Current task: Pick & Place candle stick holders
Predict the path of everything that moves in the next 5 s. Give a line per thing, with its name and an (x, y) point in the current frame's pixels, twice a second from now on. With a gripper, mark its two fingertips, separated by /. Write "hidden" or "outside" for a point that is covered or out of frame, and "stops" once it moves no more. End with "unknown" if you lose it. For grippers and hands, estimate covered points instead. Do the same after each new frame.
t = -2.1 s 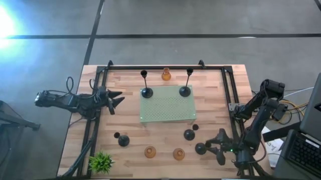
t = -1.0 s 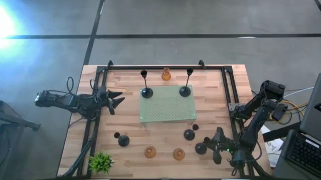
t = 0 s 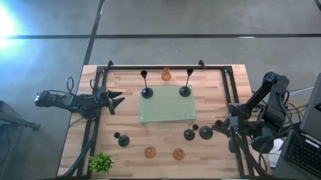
black candlestick holder: (210, 129) (196, 119) (183, 108) (174, 101) (172, 97) (172, 95) (175, 95) stops
robot's right gripper: (211, 126)/(211, 126) (195, 107)/(196, 107) (179, 104)/(179, 104) (171, 97)/(171, 96) (170, 91)/(170, 91) (171, 92)/(171, 92) (175, 92)/(175, 92) (175, 90)/(176, 90) stops

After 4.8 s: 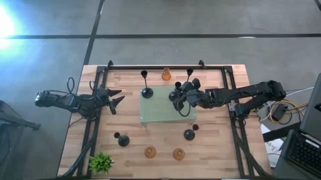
robot's left gripper: (122, 92)/(126, 97) (122, 92)/(126, 97) (122, 92)/(126, 97) (122, 92)/(126, 97) (126, 106)/(126, 113) (121, 116)/(120, 122) (116, 125)/(116, 129) (115, 133)/(115, 136) (117, 136)/(117, 139) (121, 138)/(120, 141) (123, 138)/(121, 141)
robot's right gripper: (175, 89)/(175, 89) (175, 89)/(176, 89) (175, 91)/(179, 87) (180, 101)/(183, 96) (192, 108)/(194, 105) (194, 105)/(195, 104) (194, 105)/(195, 104) (195, 105)/(195, 104) (203, 101)/(204, 101) stops

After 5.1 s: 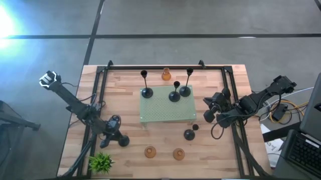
black candlestick holder: (122, 139) (125, 139) (131, 133) (147, 112) (157, 98) (158, 97) (154, 101) (153, 99) (157, 95) (159, 94) (159, 92)
robot's left gripper: (123, 138)/(122, 141) (125, 136)/(125, 136) (128, 128)/(128, 129) (148, 108)/(148, 108) (158, 94)/(158, 95) (159, 91)/(159, 92) (152, 101)/(153, 101) (156, 98)/(156, 99) (158, 92)/(158, 92) (158, 89)/(159, 89) (159, 89)/(160, 89)

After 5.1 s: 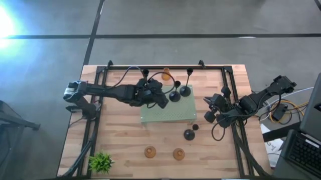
robot's left gripper: (160, 89)/(161, 89) (161, 88)/(161, 89) (161, 88)/(162, 89) (160, 88)/(161, 89) (159, 88)/(163, 92) (159, 91)/(163, 95) (155, 103)/(159, 108) (141, 113)/(144, 119) (131, 106)/(134, 112) (128, 104)/(131, 110) (128, 104)/(131, 110)
robot's right gripper: (204, 99)/(205, 98) (204, 99)/(205, 98) (204, 99)/(205, 98) (204, 99)/(205, 98) (204, 99)/(205, 98) (204, 99)/(205, 98) (204, 100)/(205, 99) (208, 123)/(208, 122) (203, 133)/(203, 131) (200, 133)/(200, 127) (197, 135)/(197, 131)

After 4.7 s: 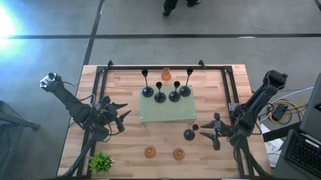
black candlestick holder: (191, 132) (191, 132) (191, 133) (189, 131) (182, 120) (184, 110) (194, 100) (204, 91) (207, 78) (206, 62) (196, 55)
robot's right gripper: (199, 133)/(200, 127) (195, 135)/(196, 130) (191, 133)/(191, 130) (191, 131)/(191, 131) (186, 114)/(186, 114) (173, 108)/(173, 108) (190, 116)/(190, 116) (208, 96)/(208, 96) (210, 76)/(210, 76) (208, 58)/(208, 58) (197, 48)/(197, 48)

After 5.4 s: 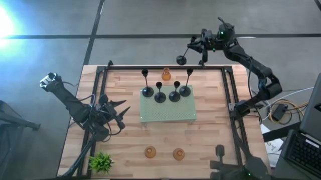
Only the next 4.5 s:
black candlestick holder: (186, 51) (181, 51) (177, 59) (174, 63) (171, 66) (169, 69) (169, 71) (167, 72) (167, 74) (167, 75)
robot's right gripper: (188, 45)/(188, 45) (181, 46)/(181, 45) (178, 53)/(178, 53) (172, 56)/(172, 56) (172, 58)/(172, 58) (170, 62)/(170, 62) (170, 63)/(169, 63) (168, 64)/(168, 64) (169, 68)/(169, 67) (167, 70)/(167, 70)

